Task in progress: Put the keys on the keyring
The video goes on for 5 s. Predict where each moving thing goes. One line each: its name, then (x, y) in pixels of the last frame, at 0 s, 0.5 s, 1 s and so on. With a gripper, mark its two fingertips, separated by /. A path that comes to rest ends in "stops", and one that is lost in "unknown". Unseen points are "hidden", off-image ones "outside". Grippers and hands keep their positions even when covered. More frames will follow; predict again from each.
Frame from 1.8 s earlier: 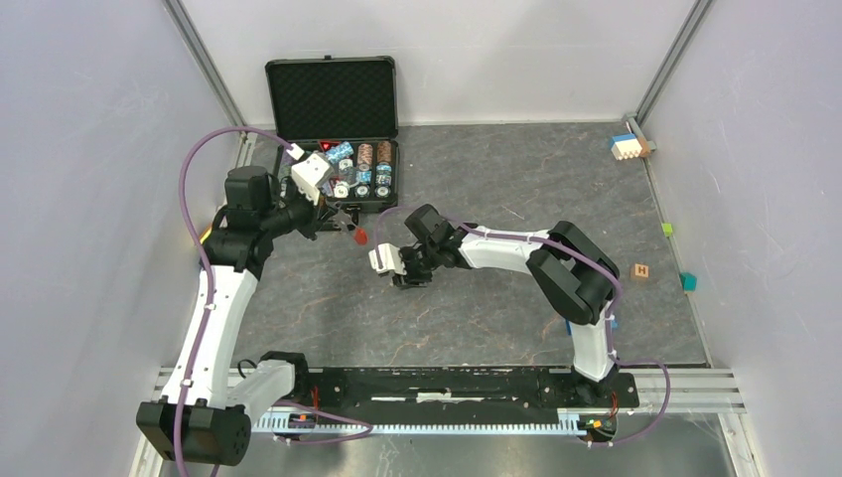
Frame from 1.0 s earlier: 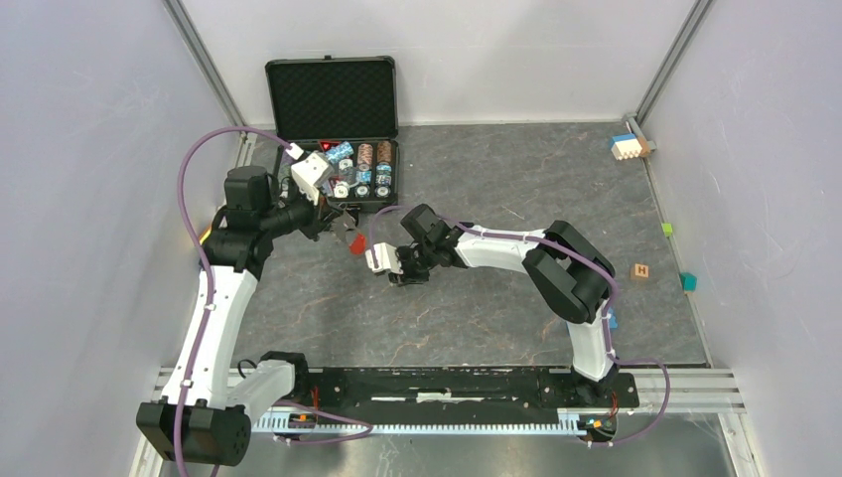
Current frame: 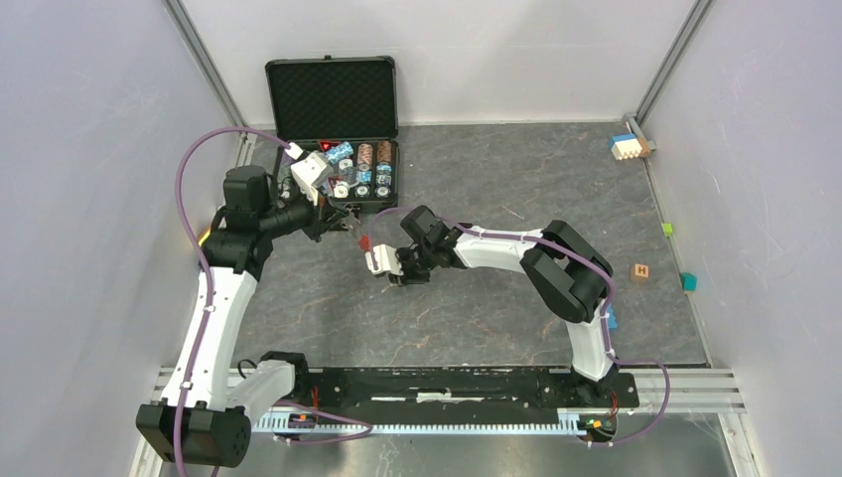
metal keyring with red tag: (357, 232) (358, 233) (357, 232) (355, 232) (357, 232) (360, 229) (363, 227) (386, 235) (410, 256) (416, 277) (423, 274)
robot's left gripper: (348, 210)/(348, 210) (348, 210)/(348, 210) (348, 211)/(348, 211) (348, 211)/(348, 211) (349, 211)/(349, 211) (350, 212)/(350, 212) (354, 205)/(354, 205) (391, 216)/(391, 216) (408, 235)/(408, 235) (410, 252)/(410, 252) (411, 246)/(411, 246)
robot's right gripper: (400, 284)/(398, 279) (403, 287)/(401, 280) (400, 281)/(400, 280) (400, 280)/(399, 280) (400, 282)/(400, 280) (400, 281)/(400, 281) (413, 259)/(413, 259) (434, 244)/(434, 244) (429, 244)/(429, 244) (423, 249)/(423, 249) (422, 256)/(422, 256)

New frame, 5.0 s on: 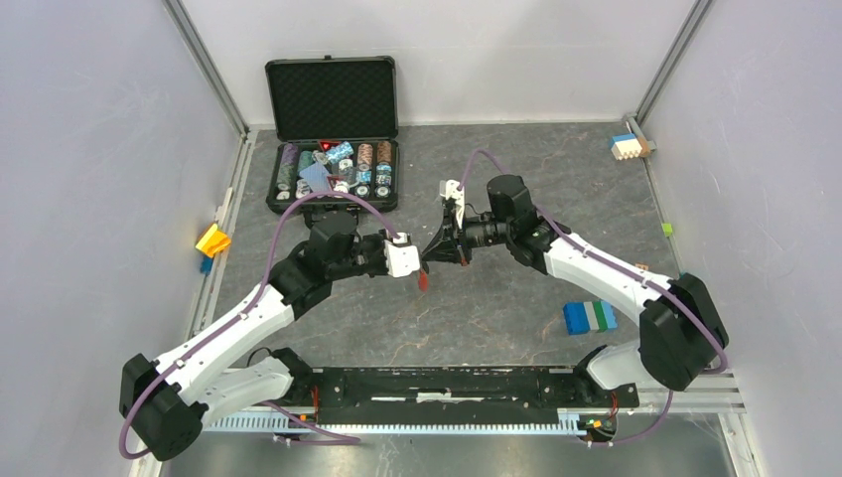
metal keyring with red tag: (422, 275) (419, 275) (417, 276) (419, 279) (421, 279) (420, 282) (418, 286) (420, 290) (425, 295) (427, 296) (429, 302)
small silver key: (424, 264) (423, 264) (422, 264) (422, 267) (422, 270) (422, 271) (422, 272) (424, 276) (428, 282) (432, 286) (435, 290)
robot's left gripper: (411, 246)/(411, 246) (411, 249)/(411, 249) (412, 255)/(412, 255) (413, 258)/(413, 258) (413, 258)/(413, 258) (413, 260)/(413, 260) (414, 264)/(414, 264) (417, 267)/(417, 267) (423, 272)/(423, 272) (426, 274)/(426, 274) (428, 282)/(428, 282)
robot's right gripper: (421, 256)/(421, 256) (420, 254)/(420, 254) (422, 254)/(422, 254) (421, 258)/(421, 258) (419, 261)/(419, 261) (420, 261)/(420, 261) (421, 264)/(421, 264) (423, 266)/(423, 266) (428, 275)/(427, 271) (438, 282)/(435, 266) (438, 278)/(435, 268)

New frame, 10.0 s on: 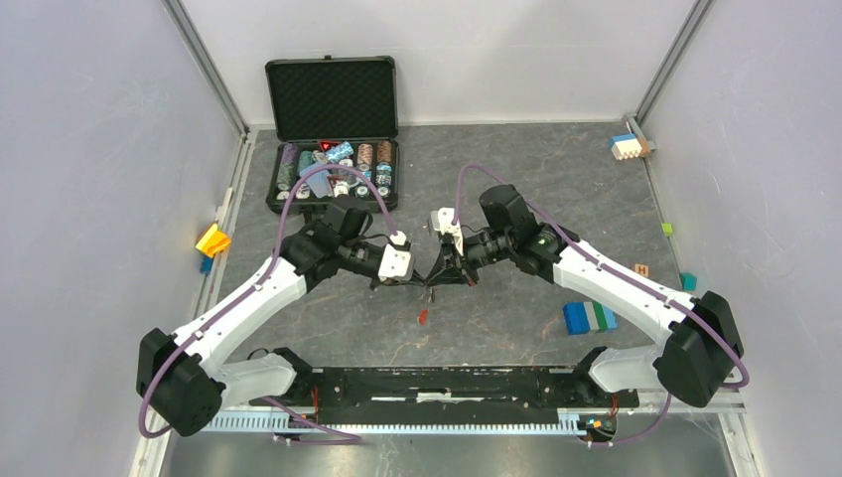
robot's left gripper: (426, 284)/(426, 284) (428, 284)/(428, 284) (434, 281)/(434, 281) (437, 269)/(437, 269) (436, 266)/(436, 266) (435, 268)/(435, 268) stops
robot's right gripper: (426, 282)/(426, 282) (427, 283)/(427, 282) (442, 278)/(439, 255) (444, 284)/(441, 270) (443, 278)/(442, 274) (443, 277)/(443, 277) (441, 279)/(441, 279) (443, 285)/(440, 268) (441, 281)/(438, 268) (438, 281)/(435, 273) (435, 277)/(435, 276)

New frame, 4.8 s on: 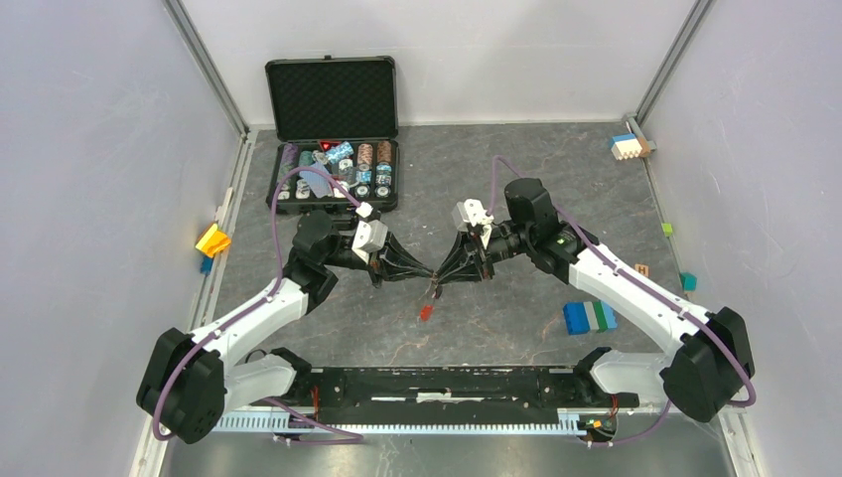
robot's left gripper: (433, 272)/(433, 272) (433, 273)/(433, 273) (428, 271)/(428, 271) (424, 257)/(422, 271) (428, 267)/(426, 276) (432, 271)/(432, 272) (434, 273)/(434, 273) (436, 273)/(436, 273) (440, 263)/(440, 263) stops
robot's right gripper: (437, 280)/(435, 275) (435, 277)/(435, 277) (433, 275)/(433, 275) (432, 274)/(432, 274) (432, 269)/(432, 269) (433, 272)/(433, 272) (435, 273)/(435, 273) (441, 271)/(440, 255) (443, 271)/(442, 259) (442, 265)/(441, 261) (442, 264)/(442, 264)

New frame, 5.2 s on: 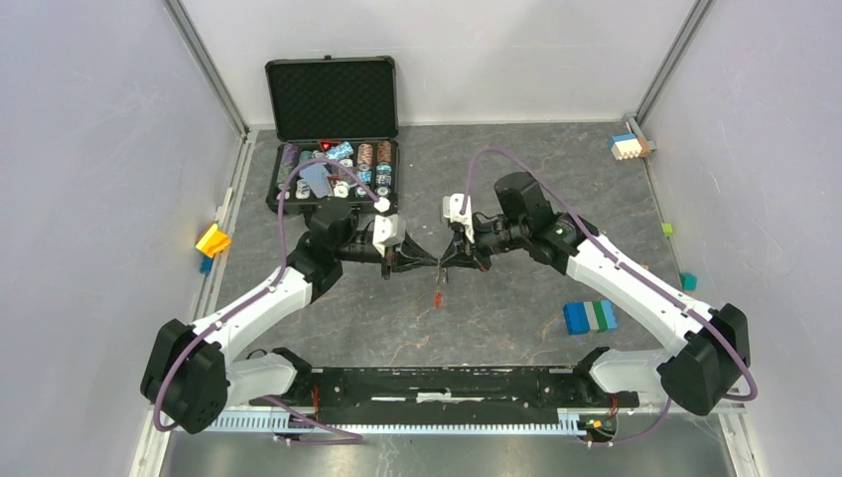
robot's right gripper: (440, 263)/(440, 263) (438, 262)/(438, 262) (439, 260)/(439, 260) (443, 263)/(443, 241) (454, 282)/(450, 260) (447, 279)/(444, 266) (445, 277)/(443, 265) (443, 267)/(442, 262) (443, 266)/(443, 266) stops

